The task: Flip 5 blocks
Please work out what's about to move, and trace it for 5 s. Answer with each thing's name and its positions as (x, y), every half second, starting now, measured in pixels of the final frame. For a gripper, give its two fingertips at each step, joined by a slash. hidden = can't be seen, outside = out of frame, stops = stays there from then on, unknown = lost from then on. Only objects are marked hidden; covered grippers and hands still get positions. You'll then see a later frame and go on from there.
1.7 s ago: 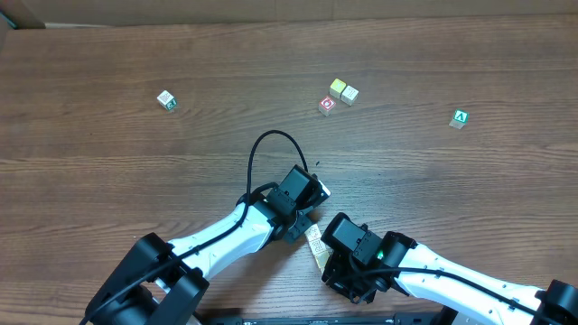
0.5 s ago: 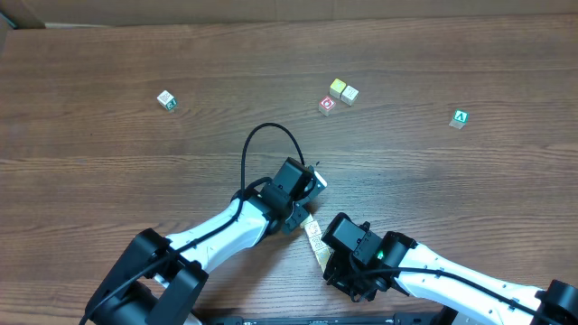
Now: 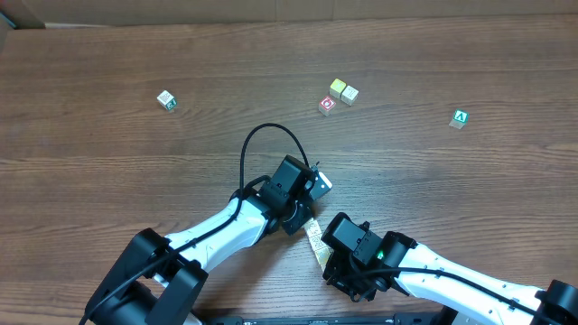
robot's left gripper: (301, 205)/(301, 205) (302, 202)/(302, 202) (305, 200)/(305, 200) (309, 202)/(309, 202) stops

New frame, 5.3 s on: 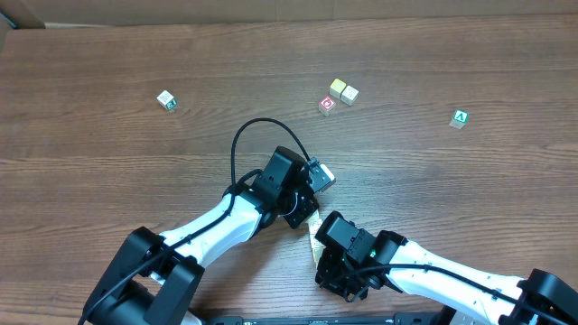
robot's left gripper: (313, 201)/(313, 201) (313, 201)/(314, 201) (314, 201)/(314, 201) (314, 202)/(315, 202) (315, 202)/(315, 202) (315, 202)/(315, 202) (315, 205)/(315, 205) (315, 205)/(316, 205) (315, 205)/(315, 205) (304, 184)/(304, 185) (275, 197)/(275, 197)
robot's right gripper: (323, 285)/(323, 285) (321, 284)/(321, 284) (320, 285)/(320, 285) (320, 285)/(320, 285) (318, 285)/(318, 285) (317, 286)/(317, 286) (318, 290)/(318, 290) (316, 291)/(317, 291) (306, 291)/(307, 291) (307, 288)/(307, 288) (334, 262)/(334, 262)

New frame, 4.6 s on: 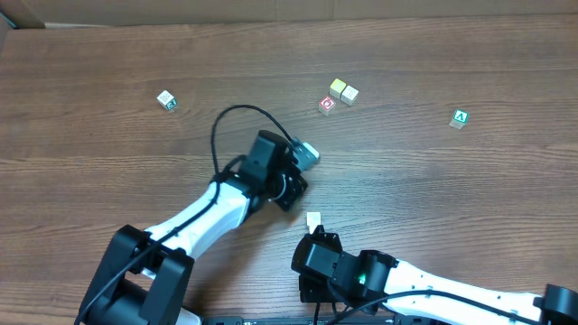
robot's left gripper: (300, 181)/(301, 181) (274, 201)/(274, 201) (294, 219)/(294, 219) (298, 219)/(298, 219) stops
robot's right gripper: (308, 287)/(308, 287) (345, 257)/(345, 257) (358, 244)/(358, 244) stops

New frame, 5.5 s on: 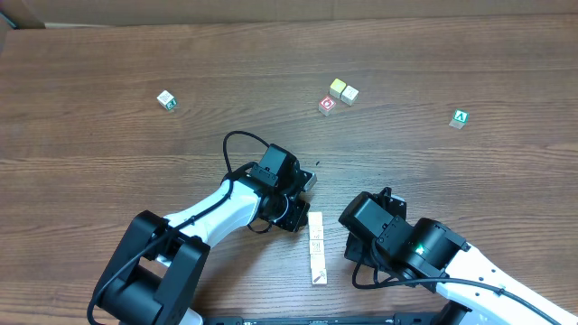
robot's left gripper: (303, 221)/(303, 221) (297, 220)/(298, 220) (252, 153)/(252, 153) (155, 188)/(155, 189) (69, 322)/outside (55, 322)/outside (55, 322)/outside (66, 256)/(137, 267) (138, 184)/(192, 186) (148, 190)/(195, 183) (148, 194)/(197, 189)
robot's right gripper: (360, 247)/(360, 247) (360, 246)/(360, 246) (382, 203)/(404, 216) (485, 134)/(538, 172) (523, 143)/outside (517, 143)/(572, 181) stops

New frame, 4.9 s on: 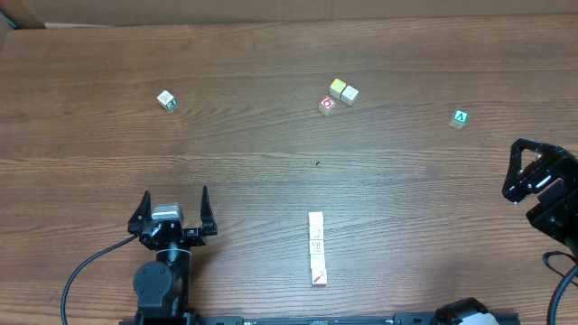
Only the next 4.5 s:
robot's right gripper: (516, 143)/(572, 181) (516, 143)/(572, 181) (516, 144)/(572, 181) outside (478, 175)/(523, 182) (422, 181)/(463, 178) (412, 186)/(454, 181) stops

